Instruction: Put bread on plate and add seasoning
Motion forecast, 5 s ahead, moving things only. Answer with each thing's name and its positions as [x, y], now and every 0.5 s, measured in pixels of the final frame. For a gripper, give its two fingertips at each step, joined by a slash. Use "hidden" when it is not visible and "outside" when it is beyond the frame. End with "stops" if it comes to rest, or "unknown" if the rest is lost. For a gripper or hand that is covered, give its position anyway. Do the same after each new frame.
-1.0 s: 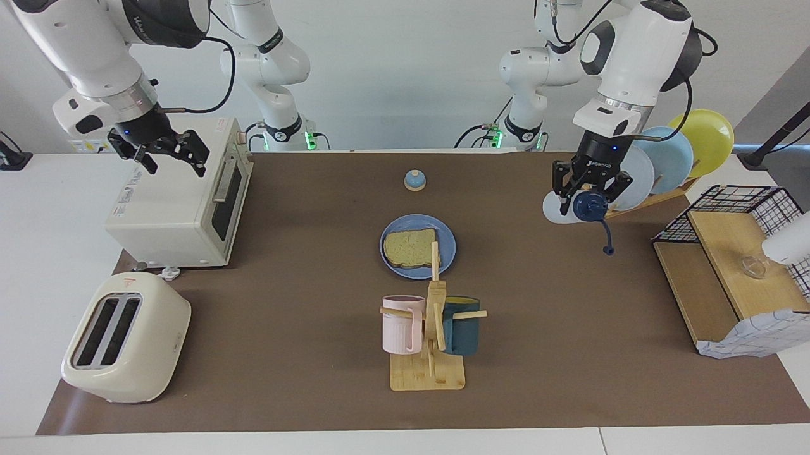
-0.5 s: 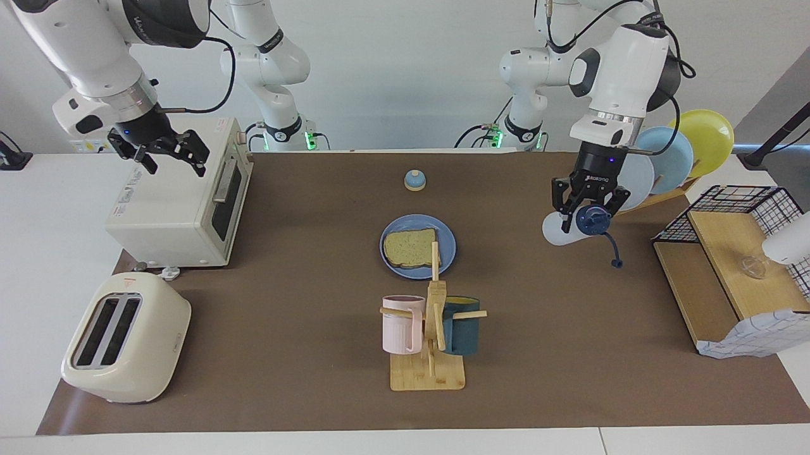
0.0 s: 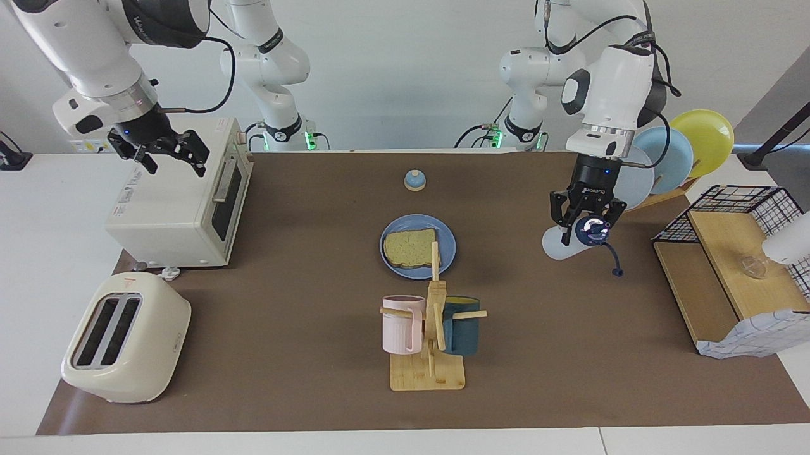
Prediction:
translucent squeeze bottle with blue cap: [573, 239] [562, 269] [554, 291] [551, 304] [548, 316] stops
robot's left gripper: [568, 245]/[587, 247] [558, 279]/[575, 280] [552, 297]/[569, 299] [549, 312]/[567, 314] [547, 321]/[563, 323] [549, 322]/[566, 323] [551, 322]/[569, 324] [544, 319]/[579, 322] [544, 317]/[584, 321] [543, 304]/[582, 308] [541, 283]/[580, 287]

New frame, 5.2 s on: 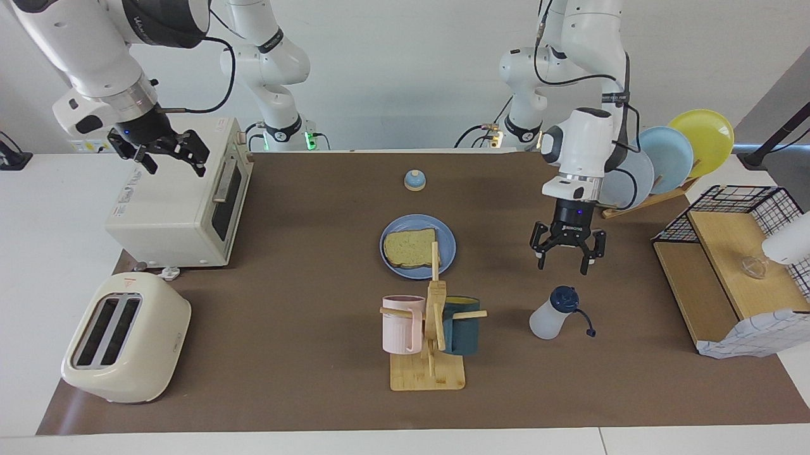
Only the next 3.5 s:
robot's left gripper: [544, 270]/[583, 275] [557, 228]/[599, 233] [571, 201]/[615, 207] [590, 174]/[635, 179] [599, 143]/[645, 147] [598, 132]/[642, 134] [599, 159]/[643, 160] [601, 166]/[644, 166]

